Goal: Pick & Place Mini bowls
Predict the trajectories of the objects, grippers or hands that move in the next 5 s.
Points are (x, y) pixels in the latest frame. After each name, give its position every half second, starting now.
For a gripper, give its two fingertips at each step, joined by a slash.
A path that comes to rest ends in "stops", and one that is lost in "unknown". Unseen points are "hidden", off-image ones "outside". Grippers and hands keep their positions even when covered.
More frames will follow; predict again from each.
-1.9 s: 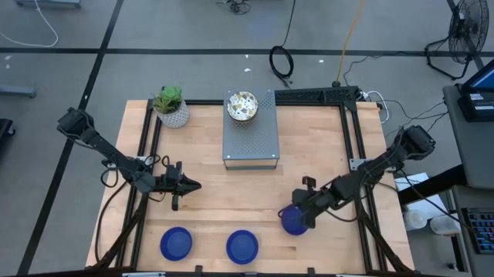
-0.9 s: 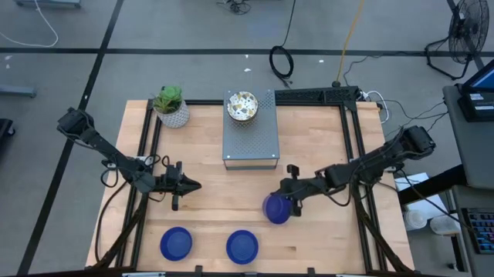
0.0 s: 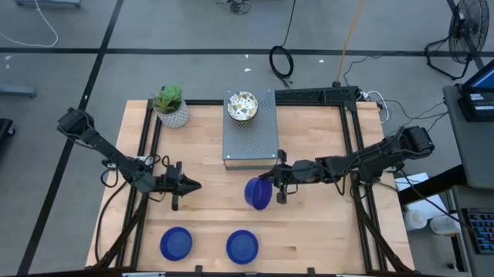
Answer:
blue mini bowl: (258, 193) (252, 188) (244, 170) (235, 152) (239, 146) (246, 142) (253, 139) stops
robot's right gripper: (259, 176)/(259, 176) (253, 171)/(253, 171) (250, 155)/(250, 155) (238, 136)/(238, 136) (243, 115)/(243, 115) (254, 119)/(254, 119) (257, 127)/(257, 127) (257, 129)/(258, 128) (257, 130)/(259, 126) (265, 125)/(267, 120) (289, 157)/(290, 152)

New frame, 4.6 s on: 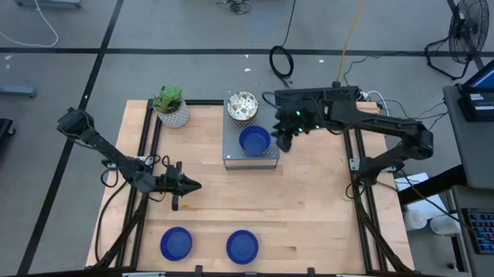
robot's left gripper: (202, 186)/(202, 187) (202, 185)/(201, 186) (201, 184)/(201, 185) (202, 179)/(202, 181) (203, 195)/(203, 197) (189, 223)/(190, 231) (157, 226)/(161, 236) (164, 235)/(167, 242) (170, 232)/(173, 238) (179, 236)/(181, 243) (179, 233)/(181, 240)
robot's right gripper: (270, 131)/(272, 126) (295, 161)/(295, 157) (311, 166)/(310, 162) (311, 169)/(311, 167) stops

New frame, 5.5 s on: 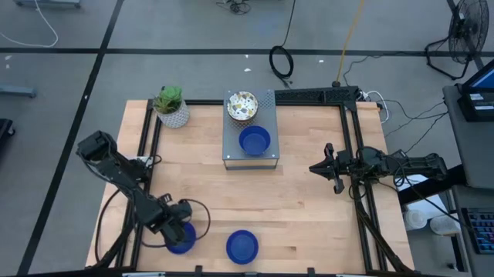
blue mini bowl: (180, 238) (179, 234) (179, 232) (179, 232) (180, 234) (180, 235) (180, 235) (180, 235) (183, 233) (197, 227) (228, 209)
robot's left gripper: (177, 217)/(179, 224) (176, 214)/(178, 221) (175, 216)/(176, 223) (175, 217)/(177, 224) (175, 219)/(177, 227) (177, 217)/(179, 225) (177, 216)/(179, 223) (177, 216)/(179, 223) (178, 219)/(178, 220) (191, 213)/(191, 213) (224, 193)/(224, 193)

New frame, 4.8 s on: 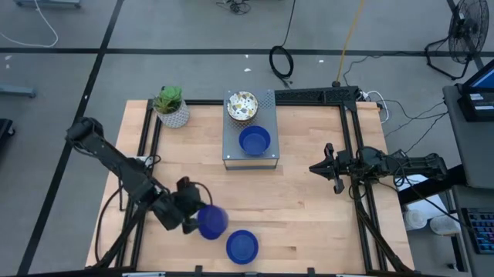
blue mini bowl: (212, 222) (253, 176) (266, 141) (264, 126) (255, 133) (254, 135) stops
robot's left gripper: (208, 206)/(208, 206) (244, 162)/(244, 163) (259, 112)/(259, 112) (253, 118)/(253, 118) (242, 123)/(242, 123) (242, 125)/(243, 126) (244, 124)/(246, 125) (251, 122)/(251, 122) (250, 121)/(251, 122) (256, 149)/(256, 150) (246, 216)/(246, 217)

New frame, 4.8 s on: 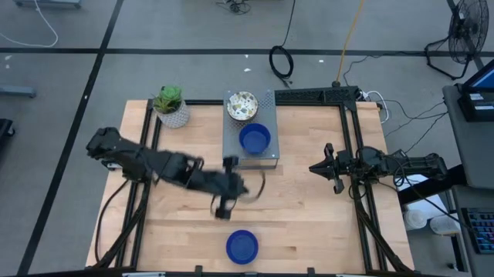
blue mini bowl: (242, 247) (242, 247) (242, 246) (242, 246) (235, 233) (231, 224) (231, 224) (233, 231) stops
robot's left gripper: (251, 189)/(251, 190) (247, 230)/(247, 231) (239, 230)/(237, 239) (242, 225)/(240, 235) (232, 211)/(233, 218) (226, 205)/(226, 211) (226, 207)/(226, 211) (232, 215)/(232, 220) stops

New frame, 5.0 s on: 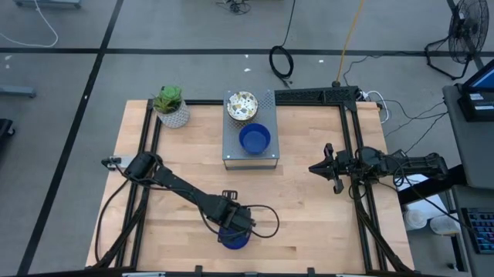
blue mini bowl: (234, 233) (234, 233) (234, 233) (234, 233) (234, 233) (234, 233) (234, 233) (233, 232) (237, 232) (249, 221) (253, 190)
robot's left gripper: (233, 214)/(232, 219) (233, 214)/(232, 219) (233, 214)/(232, 219) (233, 214)/(232, 219) (233, 214)/(232, 218) (233, 213)/(232, 218) (233, 214)/(232, 218) (236, 216)/(236, 217) (240, 215)/(240, 215) (254, 204)/(254, 204) (256, 172)/(256, 172)

